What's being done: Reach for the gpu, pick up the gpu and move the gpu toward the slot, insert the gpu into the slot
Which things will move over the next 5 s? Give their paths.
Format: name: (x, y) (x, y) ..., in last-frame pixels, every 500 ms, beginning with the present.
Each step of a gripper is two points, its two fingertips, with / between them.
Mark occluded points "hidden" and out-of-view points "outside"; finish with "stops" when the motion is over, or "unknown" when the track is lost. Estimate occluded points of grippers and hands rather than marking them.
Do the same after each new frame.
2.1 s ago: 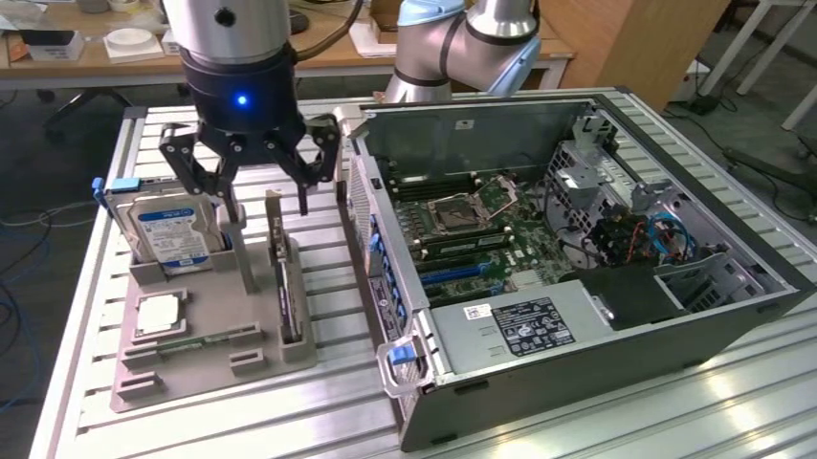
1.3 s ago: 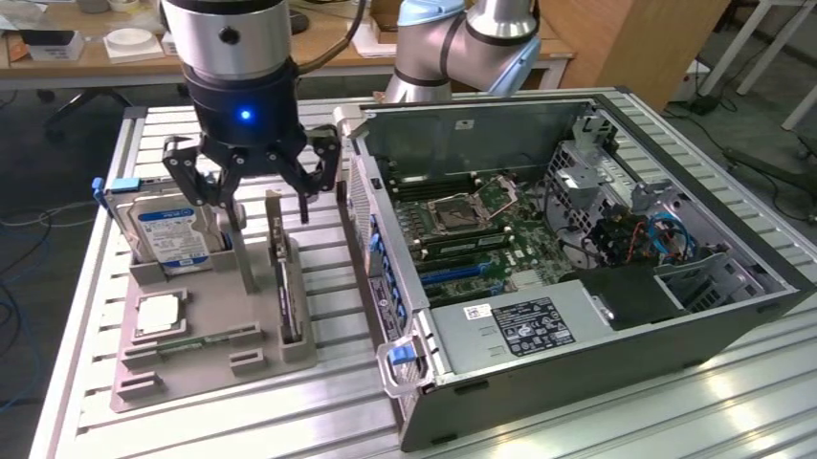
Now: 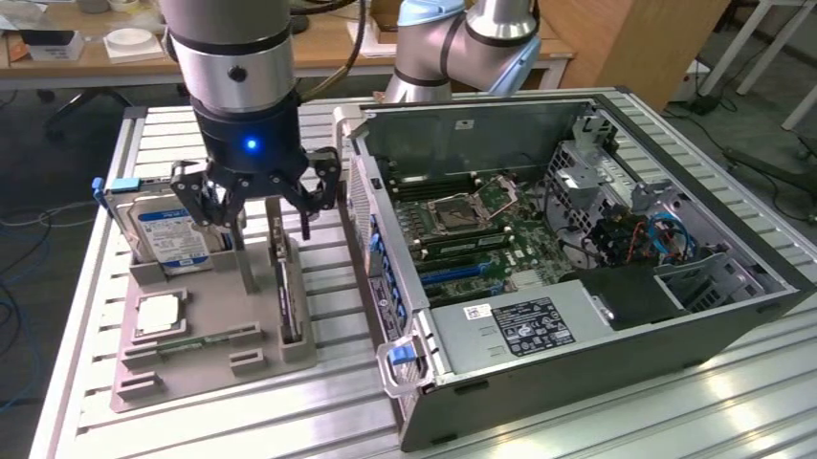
gripper: (303, 238)/(244, 247) (304, 244)/(246, 253) (305, 250)/(247, 259) (305, 255)/(249, 263) (306, 258)/(249, 266) (306, 261)/(250, 269) (307, 266)/(251, 274) (307, 271)/(253, 279) (307, 276)/(254, 284) stops

